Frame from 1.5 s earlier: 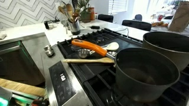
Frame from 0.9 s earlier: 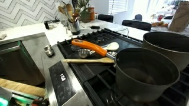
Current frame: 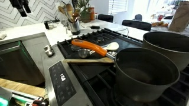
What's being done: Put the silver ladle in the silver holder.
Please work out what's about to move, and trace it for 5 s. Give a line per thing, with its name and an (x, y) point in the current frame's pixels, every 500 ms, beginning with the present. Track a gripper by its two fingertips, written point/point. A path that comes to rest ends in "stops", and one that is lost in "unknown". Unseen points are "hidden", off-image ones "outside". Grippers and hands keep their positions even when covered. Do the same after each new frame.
gripper: (26, 17)/(30, 14) (42, 23)/(48, 16) (42, 22)/(48, 15) (55, 24)/(62, 17) (71, 34)/(79, 26) (84, 42)/(92, 33) (96, 51)/(101, 42) (101, 55)/(104, 48) (102, 54)/(104, 50) (102, 54)/(104, 51) (103, 52)/(103, 51)

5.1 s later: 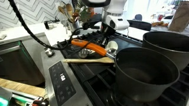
silver ladle: (99, 50) (100, 45) (100, 37) (93, 18) (79, 7) (69, 2) (68, 2) (71, 2) (74, 5) (75, 9) (74, 12)
gripper: (103, 52)/(103, 51) (103, 51)/(103, 50) (102, 40)/(103, 40) (99, 20)/(99, 19) (85, 4)/(85, 4) outside outside outside outside (75, 1)/(74, 1) (74, 5)/(73, 5)

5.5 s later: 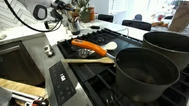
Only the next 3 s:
silver ladle: (74, 16) (76, 18) (76, 20) stops
gripper: (74, 11)/(73, 10) (75, 12)/(74, 12) (75, 14)/(73, 13) (74, 12)/(69, 12) (71, 22)/(65, 21) (62, 26)/(55, 25) (45, 13)/(39, 13)

